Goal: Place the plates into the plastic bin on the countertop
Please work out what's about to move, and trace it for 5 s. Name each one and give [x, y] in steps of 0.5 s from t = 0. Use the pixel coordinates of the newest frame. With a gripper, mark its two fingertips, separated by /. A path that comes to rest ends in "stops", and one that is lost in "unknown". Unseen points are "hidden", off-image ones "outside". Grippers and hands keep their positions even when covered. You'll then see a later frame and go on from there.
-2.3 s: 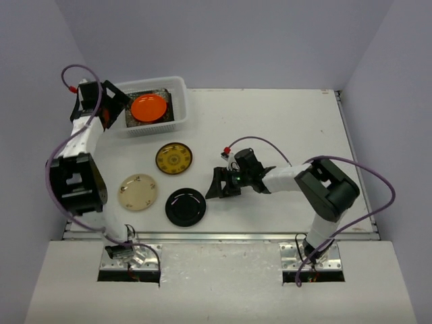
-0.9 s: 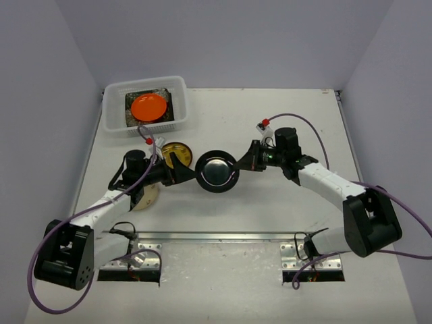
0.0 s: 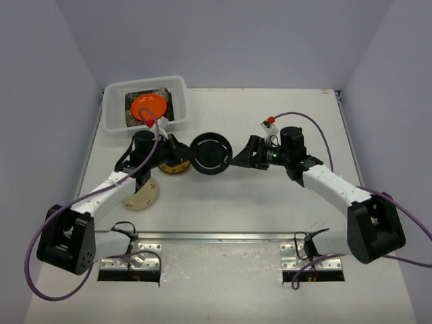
black plate: [211, 153] [138, 93] [146, 104] [149, 107] [149, 107] [149, 107] [149, 107] [149, 107] [149, 107] hidden hidden
yellow patterned plate: [173, 158] [173, 158] [173, 158] [173, 158] [172, 157] [202, 169] [209, 172] [182, 147] [142, 110] [149, 108] [149, 108]
robot's left gripper: [194, 153]/[194, 153] [129, 101]/[129, 101] [129, 110]/[141, 94] [134, 114]/[146, 99] [133, 143]/[149, 135] [175, 170]/[190, 167] [196, 168]/[198, 168] [170, 136]/[170, 136] [123, 95]/[123, 95] [126, 110]/[138, 96] [122, 114]/[138, 98]
robot's right gripper: [231, 161]/[243, 164] [243, 171]/[258, 174] [233, 182]/[248, 183] [193, 160]/[208, 165] [188, 154]/[188, 154] [219, 166]/[219, 166] [224, 168]/[224, 168] [233, 168]/[245, 172] [240, 186]/[252, 190] [239, 186]/[251, 190] [197, 184]/[212, 184]

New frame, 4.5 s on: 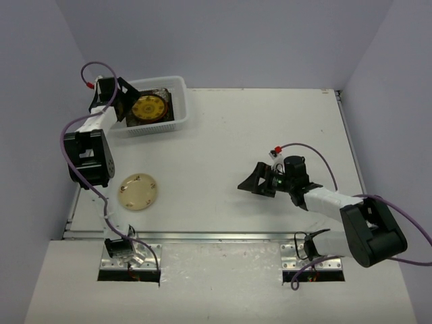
cream plate: [138, 192] [138, 192] [136, 191] [164, 187] [215, 179] [219, 176] [192, 143] [141, 96] [147, 106] stops
robot's left gripper: [126, 111]/[139, 95] [121, 117]/[137, 100] [105, 136]/[127, 124] [118, 158]/[140, 149] [179, 182]/[193, 176] [204, 176]/[207, 175] [173, 136]/[173, 136] [130, 102]/[130, 102] [127, 114]/[140, 98] [134, 115]/[155, 104] [124, 141]/[149, 138]
robot's right gripper: [238, 187]/[250, 191] [192, 184]/[207, 184] [142, 181]/[152, 183] [172, 190]/[172, 190] [241, 170]/[241, 170] [236, 169]/[236, 169] [243, 167]/[255, 173] [248, 179]/[262, 184] [248, 182]/[263, 186] [255, 169]/[275, 169] [285, 169]/[311, 166]

